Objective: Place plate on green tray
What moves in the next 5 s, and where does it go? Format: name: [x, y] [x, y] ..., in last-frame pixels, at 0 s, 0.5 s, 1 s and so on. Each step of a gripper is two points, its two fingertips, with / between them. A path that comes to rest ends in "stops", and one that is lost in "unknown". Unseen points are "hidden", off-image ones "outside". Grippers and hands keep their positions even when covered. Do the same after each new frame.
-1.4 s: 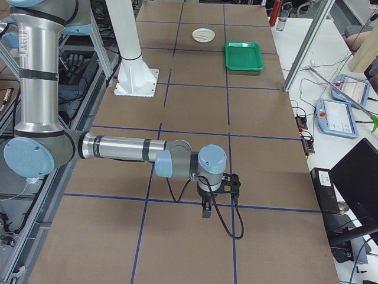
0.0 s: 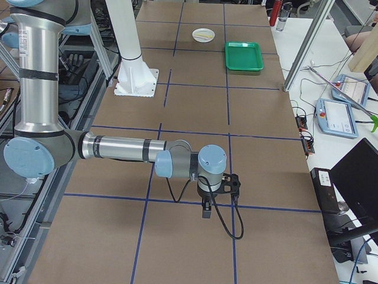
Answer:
white plate with yellow utensil: [203, 35] [203, 35] [203, 35] [203, 35] [204, 36] [206, 38] [216, 41] [229, 46] [241, 51] [244, 54] [245, 55]
right gripper: outside outside outside [205, 32]/[206, 30] [205, 32]/[206, 30] [207, 32]/[208, 30] [215, 35]/[216, 33] [227, 40]/[227, 38] [237, 44]/[237, 42] [241, 45]/[240, 43] outside

